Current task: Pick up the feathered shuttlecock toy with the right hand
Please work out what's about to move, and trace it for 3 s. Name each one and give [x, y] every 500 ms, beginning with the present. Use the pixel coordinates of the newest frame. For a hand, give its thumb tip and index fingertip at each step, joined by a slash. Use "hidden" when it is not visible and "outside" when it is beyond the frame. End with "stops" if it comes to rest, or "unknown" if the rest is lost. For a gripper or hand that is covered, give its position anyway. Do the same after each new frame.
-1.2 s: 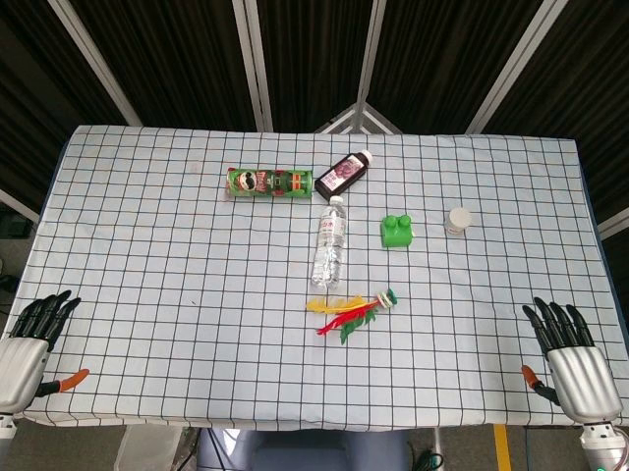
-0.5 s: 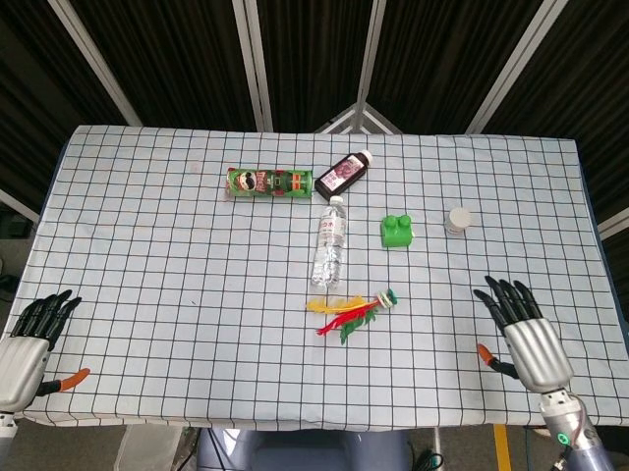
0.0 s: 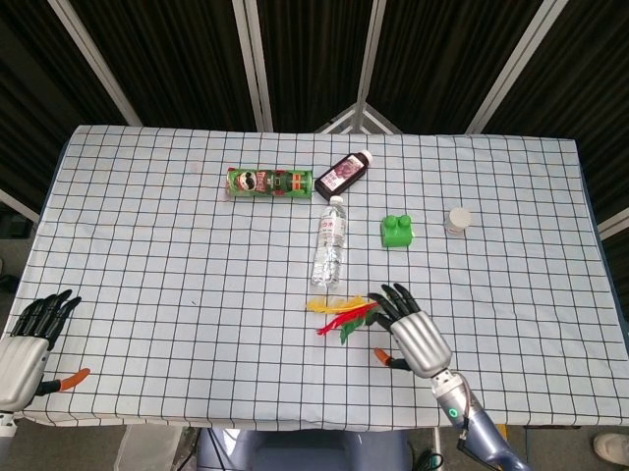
feathered shuttlecock toy: [354, 312] [354, 312] [354, 312] [354, 312] [355, 312] [370, 300] [405, 281]
right hand: [375, 349]/[368, 321] [344, 342]/[338, 318] [330, 332]/[328, 322] [326, 333]/[324, 326] [328, 330]/[327, 326] [358, 307]/[357, 302] [418, 274]/[415, 258]

